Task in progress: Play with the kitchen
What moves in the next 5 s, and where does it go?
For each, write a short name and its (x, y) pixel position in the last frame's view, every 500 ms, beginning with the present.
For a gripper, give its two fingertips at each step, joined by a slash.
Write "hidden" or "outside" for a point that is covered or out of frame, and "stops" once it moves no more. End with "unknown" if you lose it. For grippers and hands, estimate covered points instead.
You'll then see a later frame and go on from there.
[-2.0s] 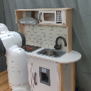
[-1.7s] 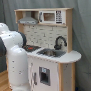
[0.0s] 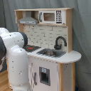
robot gripper: outside outside outside outside outside outside outside (4, 58)/(9, 60) (5, 58)/(10, 59) (6, 57)/(12, 59) (8, 57)/(13, 58)

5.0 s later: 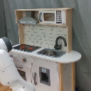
robot gripper: (8, 57)/(13, 58) (9, 56)/(14, 58) (9, 56)/(14, 58) (10, 55)/(14, 58) (10, 55)/(13, 59) (11, 55)/(12, 59) (11, 55)/(12, 59) (12, 55)/(11, 59) stops

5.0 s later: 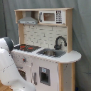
robot gripper: (12, 55)/(11, 59) (11, 55)/(11, 59) (10, 55)/(9, 60) (9, 55)/(9, 60) (9, 55)/(9, 60) (8, 55)/(10, 60) (8, 55)/(10, 60) (7, 56)/(11, 59) (7, 57)/(12, 59) (8, 57)/(13, 59) (9, 58)/(14, 59)

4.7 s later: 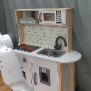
robot gripper: (8, 57)/(14, 59) (9, 58)/(15, 59) (11, 58)/(17, 60) (14, 59)/(19, 60) (16, 59)/(22, 61) (18, 60)/(24, 61) (20, 60)/(26, 61) (21, 60)/(27, 61) (21, 60)/(27, 61) stops

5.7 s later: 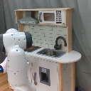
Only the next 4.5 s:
robot gripper: (22, 59)/(27, 62) (23, 59)/(26, 62) (23, 58)/(26, 62) (24, 58)/(25, 62) (24, 58)/(25, 62) (25, 58)/(24, 62) (25, 58)/(24, 62) (26, 58)/(23, 62) (26, 58)/(23, 62) (23, 58)/(21, 63)

